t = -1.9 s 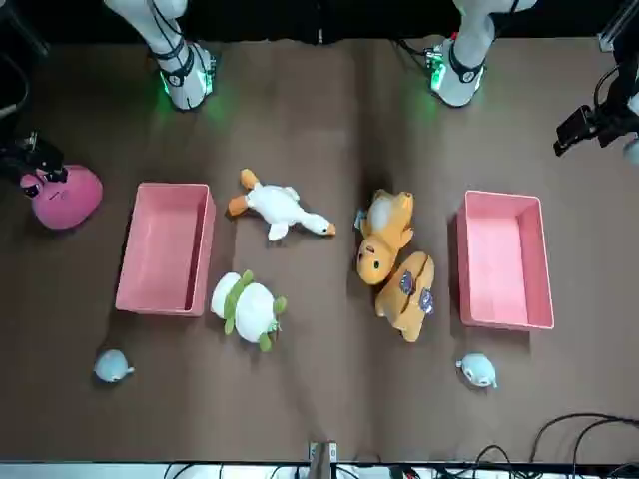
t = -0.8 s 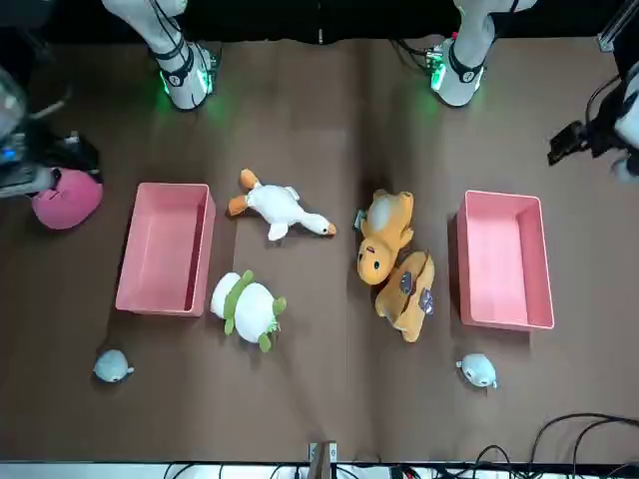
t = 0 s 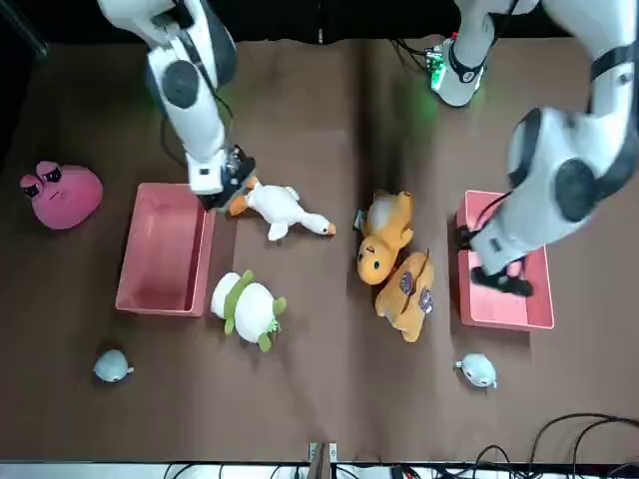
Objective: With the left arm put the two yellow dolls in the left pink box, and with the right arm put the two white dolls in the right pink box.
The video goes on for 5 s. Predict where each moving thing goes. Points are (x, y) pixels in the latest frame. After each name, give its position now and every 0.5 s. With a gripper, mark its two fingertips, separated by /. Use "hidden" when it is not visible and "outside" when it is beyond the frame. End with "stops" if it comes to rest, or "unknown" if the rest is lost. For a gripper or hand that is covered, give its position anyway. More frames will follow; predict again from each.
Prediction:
white and green plush doll: (248, 308) (248, 308) (248, 308) (248, 308) (248, 309) (249, 310) (237, 308) (179, 268) (158, 237) (168, 231) (168, 229)
yellow plush doll with brown stripe: (406, 295) (406, 295) (406, 297) (413, 298) (458, 272) (502, 253) (516, 247) (508, 255) stops
left gripper: (252, 183)/(236, 196) (278, 195)/(254, 214) (266, 242)/(240, 262) (250, 283)/(224, 305) (250, 290)/(228, 308) (248, 295)/(232, 309) (234, 288)/(220, 301) (176, 246)/(163, 260) (155, 215)/(142, 229) (166, 209)/(153, 224) (170, 206)/(152, 230)
right gripper: (459, 232)/(464, 251) (408, 265)/(416, 293) (403, 276)/(415, 297) (410, 284)/(422, 296) (458, 259)/(468, 271) (506, 247)/(513, 259) (522, 252)/(527, 264) (514, 258)/(519, 270) (503, 259)/(508, 274) (452, 250)/(459, 266) (396, 246)/(407, 262)

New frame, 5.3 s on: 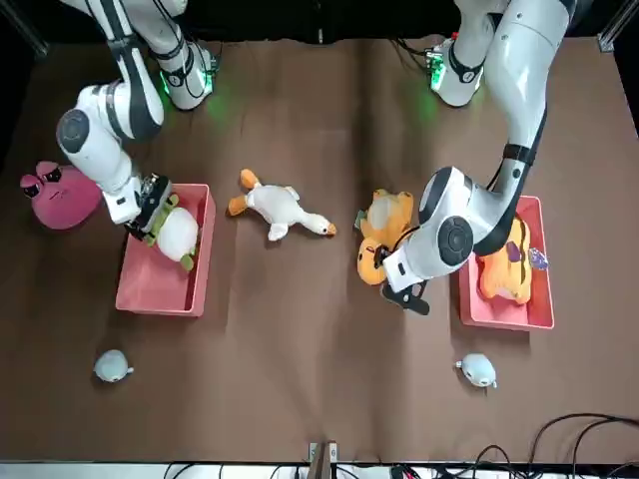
white plush duck: (279, 207) (279, 207) (279, 207) (280, 208) (281, 210) (267, 215) (208, 229) (162, 252) stops
yellow plush dragon with white belly: (383, 236) (383, 235) (383, 235) (401, 238) (419, 242) (432, 241) (473, 239) (498, 238) (497, 238) stops
left gripper: (173, 204)/(149, 236) (201, 195)/(175, 221) (277, 195)/(253, 216) (281, 199)/(263, 216) (286, 203)/(274, 217) (271, 206)/(259, 219) (212, 212)/(199, 225) (163, 233)/(150, 246) (163, 243)/(150, 256) (169, 248)/(153, 264) (157, 242)/(145, 262)
right gripper: (375, 249)/(389, 265) (366, 250)/(387, 263) (366, 251)/(380, 261) (387, 254)/(399, 263) (407, 257)/(418, 265) (421, 252)/(432, 261) (464, 249)/(473, 258) (488, 253)/(498, 262) (487, 264)/(497, 273) (487, 271)/(497, 280) (486, 274)/(497, 284)

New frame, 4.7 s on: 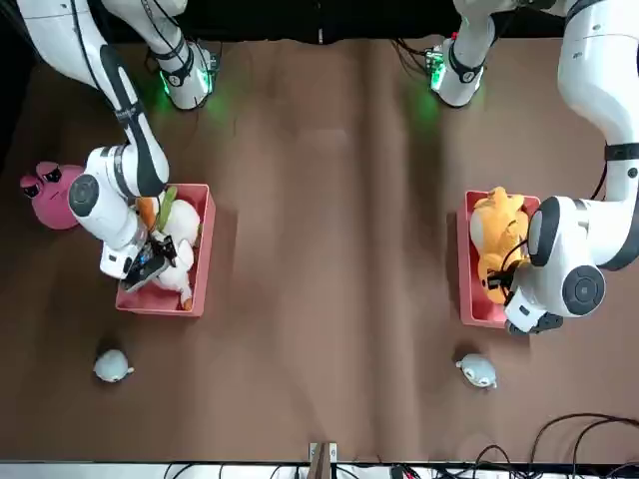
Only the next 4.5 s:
left gripper: (172, 250)/(154, 268) (143, 235)/(137, 256) (94, 202)/(87, 214) (59, 156)/(48, 157) (60, 149)/(48, 148) (64, 161)/(51, 160) (66, 174)/(52, 173) (67, 184)/(52, 183) stops
right gripper: (487, 273)/(497, 282) (486, 274)/(496, 286) (506, 267)/(513, 280) (528, 249)/(533, 264) (544, 209)/(549, 223) (546, 190)/(551, 203) (544, 180)/(548, 193) (543, 168)/(547, 180) (545, 158)/(549, 169) (550, 158)/(555, 169)

